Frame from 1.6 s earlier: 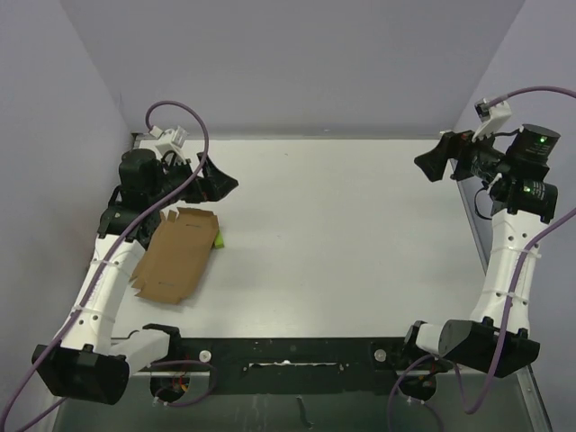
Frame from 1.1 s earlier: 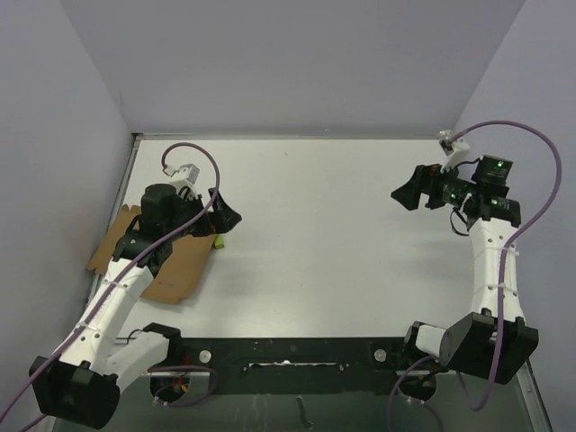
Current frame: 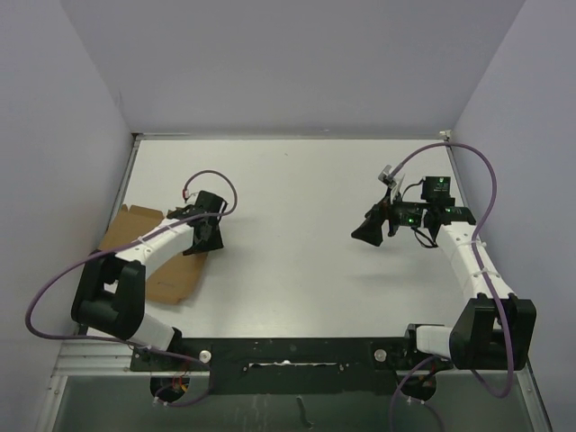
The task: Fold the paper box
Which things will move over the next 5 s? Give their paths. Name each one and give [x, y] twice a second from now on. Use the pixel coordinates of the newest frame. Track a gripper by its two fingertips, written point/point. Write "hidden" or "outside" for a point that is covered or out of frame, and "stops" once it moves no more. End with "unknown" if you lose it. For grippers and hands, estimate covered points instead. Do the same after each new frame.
brown cardboard box blank: [153, 254] [173, 251] [202, 247] [295, 223] [304, 232] [304, 234] [306, 238] [319, 232] [332, 226] [340, 225] [339, 235]
robot's left gripper: [194, 251]/[211, 248] [203, 251]/[204, 251] [250, 227]/[251, 228] [331, 247]/[333, 249] [315, 246]/[330, 265] [239, 239]/[254, 232] [241, 238]/[255, 229] [250, 230]/[264, 225] [268, 226]/[286, 225] [283, 246]/[293, 244] [289, 237]/[290, 238]
robot's right gripper: [352, 234]/[365, 215] [352, 234]/[364, 215] [354, 232]/[367, 214] [387, 215]/[409, 208] [368, 225]/[387, 217] [348, 237]/[363, 228] [365, 229]/[366, 229] [393, 221]/[394, 221] [380, 226]/[396, 221] [374, 225]/[389, 220] [378, 222]/[393, 218]

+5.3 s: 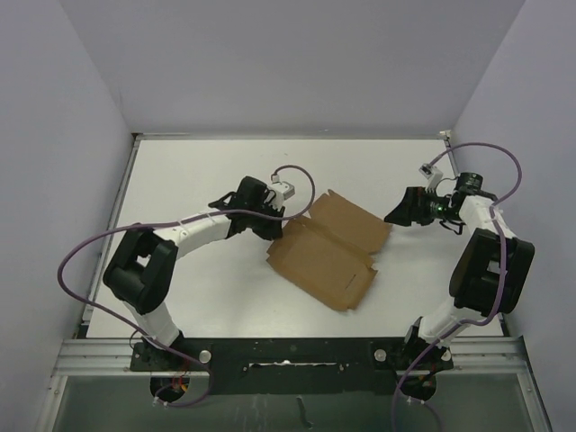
brown cardboard box blank: [331, 249] [329, 258] [328, 258] [328, 258] [328, 258] [328, 258] [330, 262] [326, 267] [326, 260] [327, 255] [327, 253]
robot's left gripper: [281, 235]/[282, 235] [278, 235]/[282, 237] [255, 228]/[265, 230] [258, 246]/[273, 247] [287, 211]/[301, 216] [307, 211]/[317, 212] [318, 222]/[322, 222] [319, 230]/[320, 231] [322, 216]/[323, 217] [322, 212]/[322, 213] [319, 209]/[320, 211]
robot's right gripper: [385, 219]/[401, 217] [380, 223]/[392, 227] [375, 223]/[387, 224] [372, 224]/[384, 224] [373, 224]/[385, 224] [374, 223]/[386, 223] [374, 222]/[386, 223] [374, 224]/[388, 222] [367, 227]/[379, 220] [358, 232]/[362, 228] [359, 230]/[360, 230]

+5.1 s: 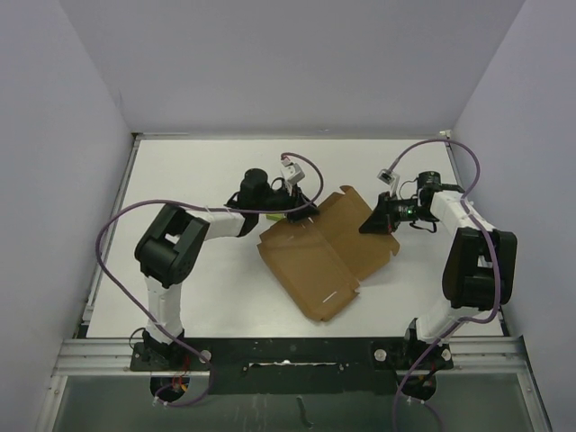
brown cardboard box blank: [327, 253] [328, 251] [328, 249] [328, 246] stops
robot's left gripper: [316, 207]/[319, 211] [246, 203]/[252, 203] [250, 233]/[255, 231] [246, 232]/[251, 231] [241, 236]/[246, 235] [249, 238]/[253, 236] [253, 247]/[258, 245] [247, 247]/[251, 244] [251, 241]/[255, 237] [258, 243]/[262, 240] [263, 251]/[266, 248]
robot's right gripper: [360, 230]/[361, 229] [361, 228]/[362, 228] [362, 226]/[363, 225] [366, 223]/[367, 222] stops

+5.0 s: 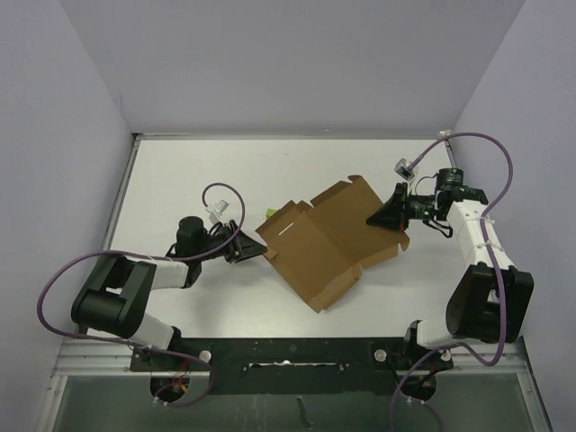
brown cardboard box blank: [329, 242] [329, 242] [329, 243] [320, 232] [310, 232] [309, 239] [309, 239] [309, 238] [310, 236] stops
robot's left gripper: [263, 251]/[266, 248] [268, 249]/[269, 249] [258, 247]/[261, 244] [232, 188]/[241, 192] [249, 178]/[250, 184] [263, 202]/[259, 214] [267, 209]/[264, 219] [270, 215]/[266, 225] [277, 218]/[273, 228] [281, 220]/[280, 223] [269, 203]/[268, 224]
robot's right gripper: [367, 220]/[367, 219] [367, 220]/[367, 219] [367, 220]/[367, 219] [358, 213]/[358, 211] [344, 213]/[344, 211] [344, 217]/[343, 215] [343, 218]/[343, 216] [345, 213]/[345, 211] [343, 214]/[343, 211] [341, 211]/[341, 209] [343, 208]/[343, 206]

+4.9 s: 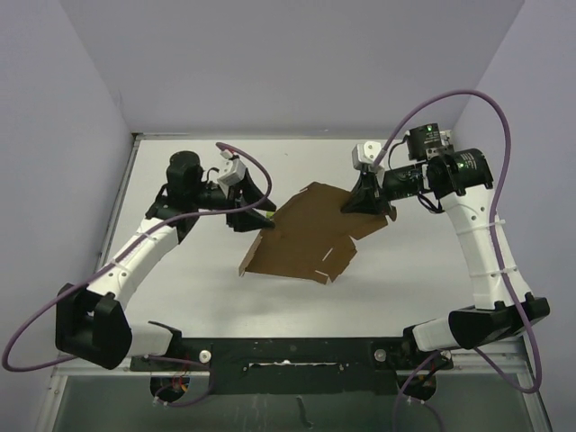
brown cardboard box blank: [311, 232] [311, 230] [310, 230] [303, 226] [292, 218] [290, 215] [292, 214] [295, 214] [295, 213] [292, 213] [290, 218]
robot's left gripper: [276, 207]/[274, 224] [254, 178]/[261, 209] [294, 184]/[298, 207] [302, 194]/[302, 196] [262, 189]/[263, 191] [258, 186]/[259, 187] [259, 184]/[259, 185] [259, 182]/[260, 183] [264, 182]/[264, 183] [263, 181]/[263, 182] [261, 190]/[261, 192]
robot's right gripper: [341, 208]/[341, 206] [345, 208]/[345, 206] [342, 208]/[342, 206] [341, 210]/[341, 199] [359, 219]/[364, 202] [351, 213]/[353, 204] [341, 218]/[342, 207] [337, 222]/[337, 207] [334, 218]/[334, 212] [336, 222]/[335, 212] [352, 219]/[356, 188]

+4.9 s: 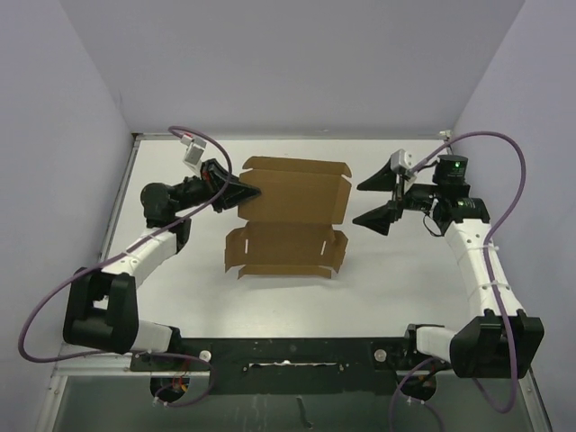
brown cardboard box blank: [290, 217] [294, 228] [295, 225] [295, 226] [294, 227] [296, 227] [303, 223] [336, 198] [338, 208] [331, 223] [333, 219]
robot's left gripper: [260, 188]/[260, 189] [270, 197]/[270, 198] [271, 197]/[271, 198] [270, 196]/[270, 198] [271, 197]/[271, 198] [271, 197]/[271, 198] [271, 191]/[271, 199] [243, 192]/[251, 199] [252, 202]/[264, 210] [259, 211]/[271, 220] [259, 228]/[271, 233]
robot's right gripper: [352, 219]/[357, 187] [336, 214]/[338, 184] [358, 190]/[361, 185] [363, 197]/[368, 180] [340, 208]/[343, 187] [335, 203]/[335, 201] [342, 201]/[342, 200] [379, 187]/[380, 186] [377, 192]/[378, 191] [364, 198]/[365, 197] [368, 196]/[368, 195]

